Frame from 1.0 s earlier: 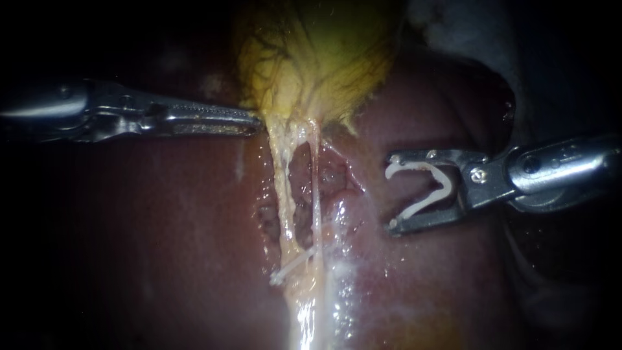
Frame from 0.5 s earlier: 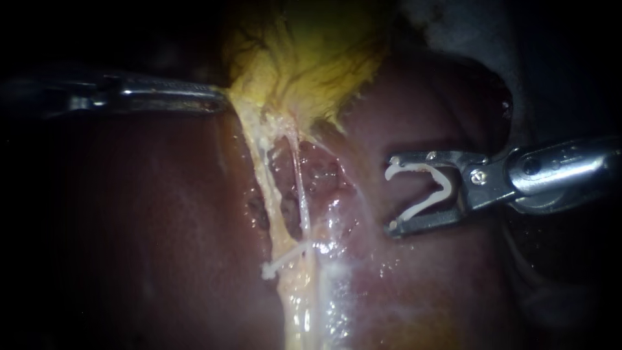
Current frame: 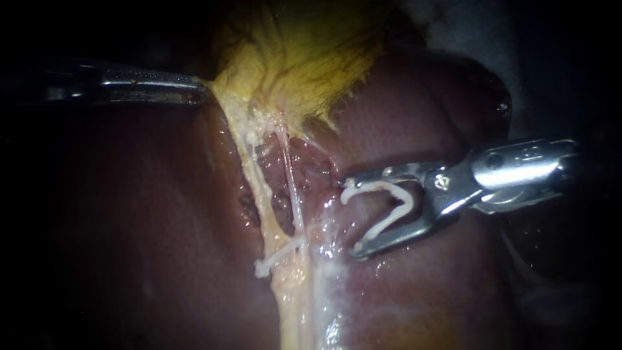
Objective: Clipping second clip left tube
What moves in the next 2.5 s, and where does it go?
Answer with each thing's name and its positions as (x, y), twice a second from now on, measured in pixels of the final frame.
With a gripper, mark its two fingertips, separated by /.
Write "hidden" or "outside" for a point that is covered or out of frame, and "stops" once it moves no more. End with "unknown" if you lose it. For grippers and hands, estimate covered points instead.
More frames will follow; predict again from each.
white surgical clip: (377, 210) (324, 215) (306, 222) (290, 238) (273, 255) (266, 253)
white surgical clip: (279, 255) (279, 255) (279, 255) (277, 260) (275, 264) (276, 268)
right gripper: (344, 183)/(355, 256) (292, 192)/(303, 258) (280, 202)/(288, 259) (263, 222)/(271, 275) (246, 242)/(255, 292) (235, 253)/(238, 274)

